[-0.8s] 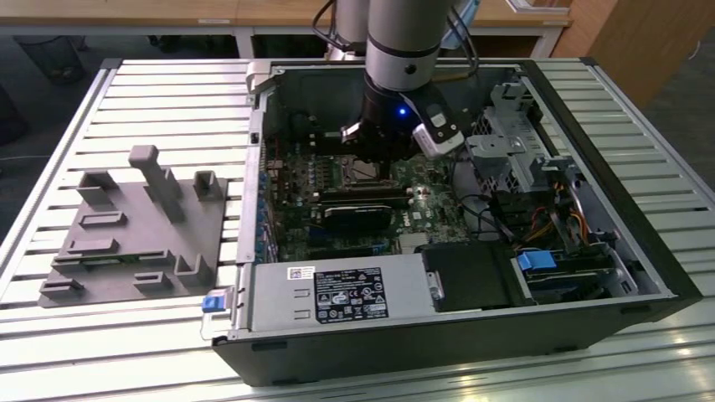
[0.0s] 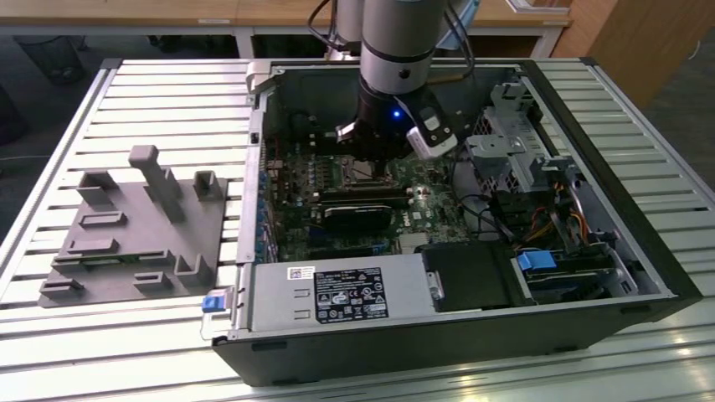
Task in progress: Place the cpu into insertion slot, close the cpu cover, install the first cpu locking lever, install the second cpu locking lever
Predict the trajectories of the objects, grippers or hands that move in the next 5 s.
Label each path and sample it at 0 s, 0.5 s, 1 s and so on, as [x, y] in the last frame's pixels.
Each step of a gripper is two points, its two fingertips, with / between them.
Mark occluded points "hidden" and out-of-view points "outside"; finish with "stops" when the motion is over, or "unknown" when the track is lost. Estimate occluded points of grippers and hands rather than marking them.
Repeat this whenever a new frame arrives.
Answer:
metal CPU locking lever: [381, 176] [379, 177] [377, 177] [375, 177] [373, 178] [372, 178] [371, 178] [370, 179] stops
gripper: [376, 181]/[376, 181] [370, 183]/[369, 183] [365, 185]/[365, 185] [365, 185]/[364, 185] [364, 184]/[364, 185] [363, 184]/[363, 184] [360, 182]/[360, 182] [359, 183]/[359, 183] [358, 185]/[358, 185] [355, 187]/[354, 187] [354, 191]/[354, 191]

